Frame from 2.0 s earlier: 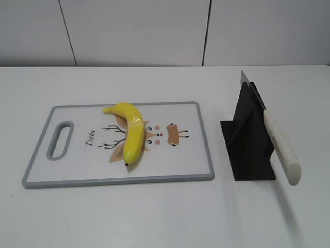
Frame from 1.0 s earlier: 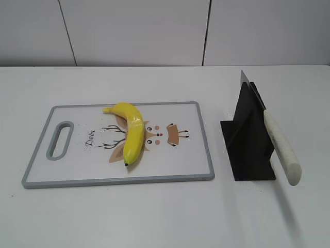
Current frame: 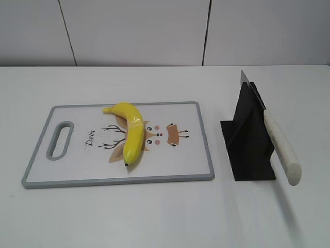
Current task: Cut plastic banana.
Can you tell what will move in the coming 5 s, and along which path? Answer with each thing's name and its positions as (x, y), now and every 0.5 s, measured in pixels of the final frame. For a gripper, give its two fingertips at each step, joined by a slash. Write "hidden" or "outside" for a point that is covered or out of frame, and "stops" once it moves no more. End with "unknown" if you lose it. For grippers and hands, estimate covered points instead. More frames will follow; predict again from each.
white-handled knife: (271, 127) (271, 127) (271, 127) (271, 127) (272, 127) (274, 123) (278, 90) (270, 33) (246, 10) (207, 32) (171, 60)
robot's left gripper: outside outside outside outside outside outside outside outside outside outside (76, 21)/(76, 51)
robot's right gripper: outside outside (324, 113)/outside (276, 144)/(310, 140) (261, 161)/(289, 158) (266, 162)/(277, 162) (274, 120)/(286, 121) (282, 45)/(293, 43) (269, 25)/(277, 19) (232, 42)/(236, 36) (200, 69)/(200, 63)

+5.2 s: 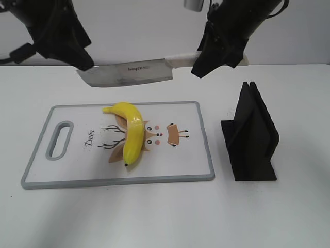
white-handled knife: (160, 69) (156, 67) (155, 78) (160, 115) (157, 79) (152, 54) (167, 56) (201, 64) (238, 70) (275, 77) (272, 105)
robot's left gripper: (89, 43)/(88, 70) (98, 66)/(98, 81) (101, 85)/(100, 85) (112, 121)/(112, 122) (103, 85)/(103, 85) (87, 54)/(87, 54) (84, 10)/(91, 43) outside/(26, 7) outside outside outside
robot's right gripper: (196, 73)/(196, 67) (189, 74)/(190, 68) (190, 86)/(190, 81) (193, 135)/(193, 130) (193, 92)/(194, 85) (197, 64)/(197, 57) (201, 65)/(201, 58) (221, 38)/(227, 35) (258, 29)/(268, 28) (276, 87)/(286, 87) (272, 122)/(282, 122)

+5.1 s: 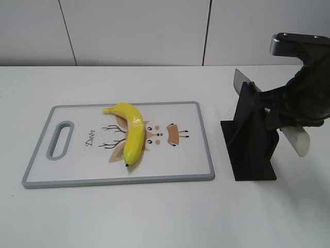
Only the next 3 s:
white-handled knife: (271, 112) (276, 122) (280, 129) (274, 134) stops
robot's right gripper: (272, 128)/(282, 128) (276, 141)/(286, 142) (280, 148)/(294, 149) (273, 110)/(314, 111) outside outside outside

